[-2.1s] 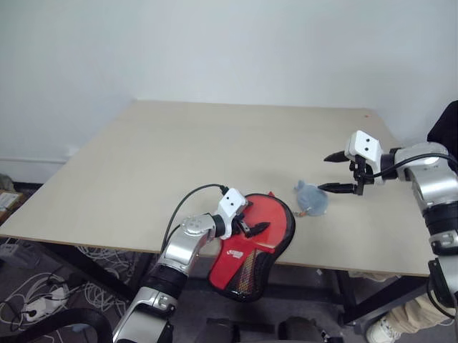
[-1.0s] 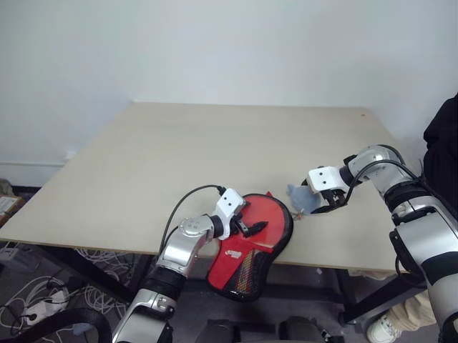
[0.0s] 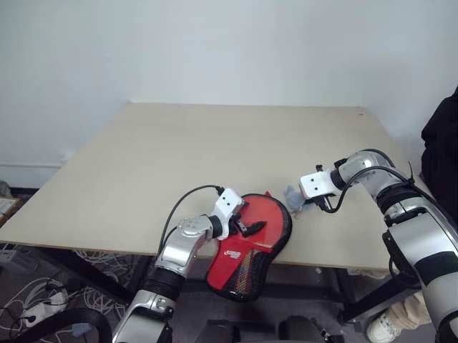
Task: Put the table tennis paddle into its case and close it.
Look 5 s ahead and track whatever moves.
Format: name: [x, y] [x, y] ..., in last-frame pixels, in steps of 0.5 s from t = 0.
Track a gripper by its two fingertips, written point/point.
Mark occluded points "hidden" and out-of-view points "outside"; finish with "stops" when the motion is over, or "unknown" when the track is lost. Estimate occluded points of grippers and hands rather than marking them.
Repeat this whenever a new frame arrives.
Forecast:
red and black paddle case: [249, 243] [251, 243] [253, 243] [254, 245] [253, 248] [250, 249] [253, 250] [256, 251] [258, 254] [256, 254] [251, 253]
blue and white plush keychain: [301, 198] [308, 206] [315, 214] [321, 227] [321, 233] [318, 230] [321, 238] [324, 248] [329, 264] [323, 265] [316, 259]
left gripper: [250, 203]/[267, 223] [252, 203]/[269, 223] [254, 204]/[271, 224] [255, 204]/[273, 225] [255, 206]/[273, 227] [257, 210]/[270, 234] [260, 212]/[270, 237] [264, 213]/[273, 238] [269, 215]/[276, 241] [267, 214]/[275, 240] [263, 213]/[271, 239]
right gripper: [299, 196]/[303, 204] [308, 203]/[312, 212] [316, 211]/[321, 220] [324, 223]/[328, 234] [324, 226]/[329, 239] [320, 222]/[325, 234] [324, 234]/[329, 247] [327, 246]/[332, 259] [331, 262]/[337, 277] [326, 259]/[332, 274] [318, 249]/[325, 263]

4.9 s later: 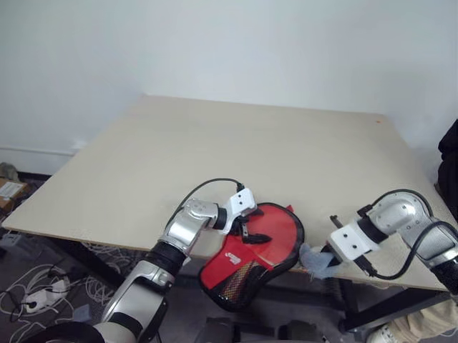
red and black paddle case: [253, 253] [249, 252] [248, 252] [247, 252] [245, 252] [245, 252] [244, 251] [241, 250] [236, 250] stops
blue and white plush keychain: [317, 262] [316, 246] [316, 235] [308, 251] [298, 273] [297, 283] [298, 283] [292, 281] [286, 278] stops
left gripper: [264, 213]/[273, 239] [260, 212]/[269, 238] [257, 213]/[267, 238] [256, 213]/[265, 238] [254, 212]/[263, 238] [253, 213]/[262, 238] [254, 219]/[260, 232] [252, 218]/[254, 221] [247, 214]/[250, 217] stops
right gripper: [320, 252]/[326, 267] [317, 233]/[324, 248] [312, 215]/[329, 240] [302, 204]/[314, 230] [290, 195]/[294, 218] [288, 200]/[288, 222] [294, 213]/[291, 234] [292, 218]/[289, 234] [284, 217]/[282, 224] [282, 212]/[280, 217] [286, 209]/[281, 217]

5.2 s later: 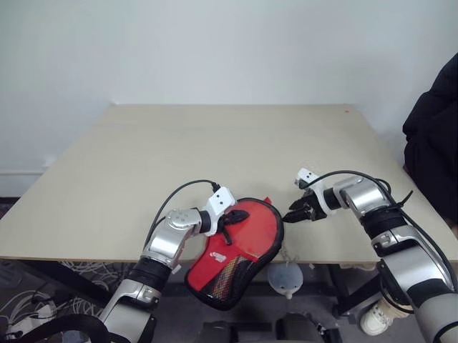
red and black paddle case: [235, 250] [235, 250] [236, 250] [235, 249] [233, 246] [230, 242] stops
blue and white plush keychain: [286, 278] [286, 278] [286, 279] [285, 278] [283, 270] [281, 247] [276, 247] [276, 246] [273, 243] [273, 243] [276, 245]
left gripper: [248, 212]/[250, 215] [247, 212]/[249, 215] [248, 212]/[250, 215] [245, 209]/[247, 212] [242, 206]/[244, 209] [240, 205]/[243, 208] [240, 211]/[242, 214] [239, 211]/[241, 214] [235, 208]/[238, 211] [234, 206]/[236, 209] [238, 207]/[240, 210]
right gripper: [288, 209]/[282, 219] [293, 209]/[286, 218] [276, 218]/[273, 225] [268, 208]/[265, 213] [257, 197]/[253, 202] [245, 189]/[242, 194] [245, 170]/[237, 183] [259, 152]/[247, 170] [293, 161]/[282, 179] [289, 191]/[286, 214] [286, 209]/[288, 235]

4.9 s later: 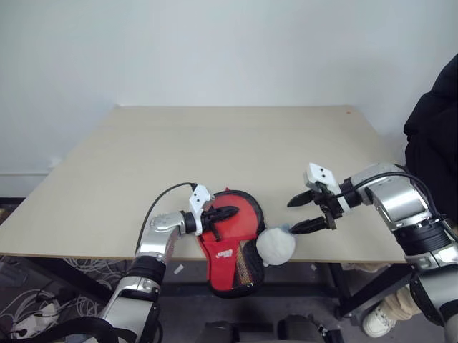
red and black paddle case: [232, 242] [232, 242] [232, 242] [236, 245] [240, 249] [245, 254] [246, 256] [250, 262] [245, 257] stops
blue and white plush keychain: [276, 245] [276, 245] [276, 244] [290, 264] [304, 284] [312, 297] [311, 299] [316, 315] [282, 282] [296, 312] [312, 333]
left gripper: [238, 207]/[240, 210] [238, 207]/[240, 210] [238, 207]/[240, 210] [240, 208]/[242, 211] [242, 209]/[244, 212] [243, 209]/[245, 212] [245, 212]/[248, 214] [253, 217]/[255, 219] stops
right gripper: [287, 206]/[288, 231] [280, 223]/[284, 252] [280, 225]/[275, 249] [295, 248]/[295, 269] [311, 270]/[315, 289] [318, 285]/[325, 304] [316, 287]/[323, 305] [322, 302]/[331, 321] [283, 263]/[287, 281] [297, 294]/[308, 313] [314, 321]/[331, 338]

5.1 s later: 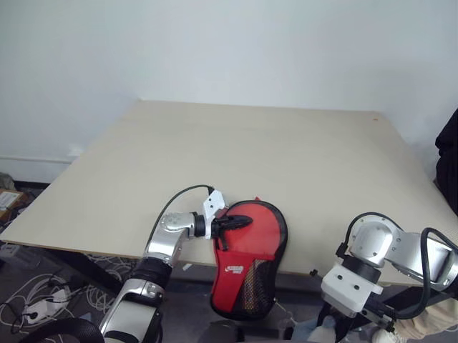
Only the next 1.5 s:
red and black paddle case: [249, 257] [248, 257] [239, 257] [236, 257]
blue and white plush keychain: [315, 337] [298, 314] [298, 318] [296, 320]
left gripper: [251, 218]/[253, 221] [250, 216]/[253, 219] [223, 211]/[232, 222] [196, 208]/[213, 224]
right gripper: [317, 326]/[336, 342] [290, 291]/[313, 321] [275, 211]/[284, 240] [273, 171]/[270, 199]

